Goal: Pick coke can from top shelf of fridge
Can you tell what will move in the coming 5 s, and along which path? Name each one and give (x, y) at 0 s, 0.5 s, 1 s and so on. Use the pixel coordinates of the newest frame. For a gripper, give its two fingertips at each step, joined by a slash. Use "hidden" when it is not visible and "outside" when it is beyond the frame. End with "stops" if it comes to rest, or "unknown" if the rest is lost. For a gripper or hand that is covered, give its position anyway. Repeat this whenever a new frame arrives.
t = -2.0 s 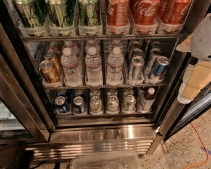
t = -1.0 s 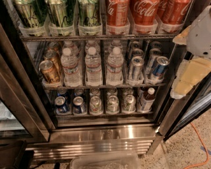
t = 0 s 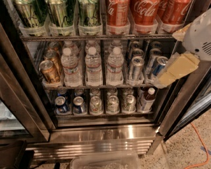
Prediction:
robot gripper: (158, 85)/(173, 35) (154, 80)/(175, 32) (150, 75)/(178, 29) (142, 68)/(179, 28) (131, 59)/(178, 27) (128, 49)/(179, 18) (124, 38)/(181, 9) (127, 35)/(176, 10) (136, 27)/(162, 14) (134, 24)/(160, 12) (134, 21)/(159, 10)

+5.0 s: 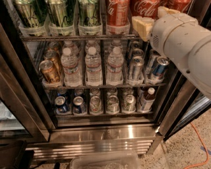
robot gripper: (134, 21)/(159, 10) (136, 21)/(161, 11) (138, 22)/(164, 14) (136, 21)/(162, 13) (134, 17)/(161, 10) (133, 14)/(160, 7) (134, 13)/(159, 7) (133, 13)/(159, 6) (133, 13)/(159, 6) (133, 12)/(159, 6) (134, 10)/(160, 4)

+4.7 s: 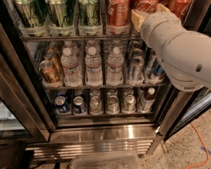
red Coca-Cola can: (145, 11) (146, 8) (146, 6) (146, 3) (144, 1) (144, 2) (147, 6) (150, 11) (145, 5) (140, 1) (140, 6)
robot gripper: (133, 12)/(159, 6) (135, 9)/(160, 4) (137, 6)/(161, 1) (138, 2)/(161, 0) (135, 0)/(159, 0) (133, 0)/(158, 0) (135, 5)/(161, 2) (137, 11)/(163, 5) (133, 5)/(159, 2) (128, 1)/(154, 0) (125, 4)/(152, 0)

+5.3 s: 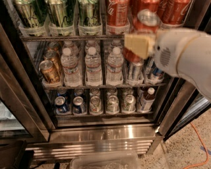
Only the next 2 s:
red Coca-Cola can: (141, 36) (134, 47) (123, 42) (115, 51) (108, 60)
robot gripper: (125, 41)/(151, 32) (118, 51)/(143, 41) (108, 47)/(131, 34) (100, 57)/(122, 42) (93, 67)/(114, 50)

